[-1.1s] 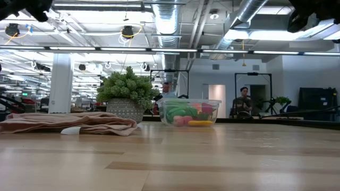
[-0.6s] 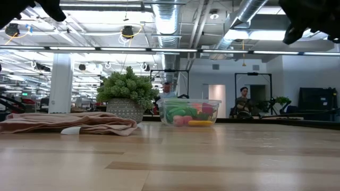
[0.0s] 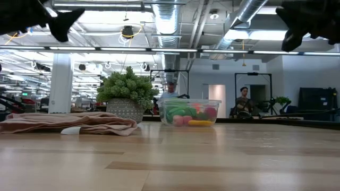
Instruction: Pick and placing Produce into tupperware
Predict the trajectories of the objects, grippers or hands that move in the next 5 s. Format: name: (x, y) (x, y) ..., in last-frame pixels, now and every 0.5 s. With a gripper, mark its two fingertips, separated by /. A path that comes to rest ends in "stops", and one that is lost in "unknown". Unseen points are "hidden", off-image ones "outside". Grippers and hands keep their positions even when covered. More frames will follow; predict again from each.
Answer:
robot's left gripper: (85, 9)/outside (90, 31)/(82, 18) (87, 41)/(72, 30) (92, 43)/(82, 37) (91, 44)/(76, 38) stops
robot's right gripper: (281, 5)/(277, 9) (276, 31)/(273, 35) (277, 41)/(273, 44) stops

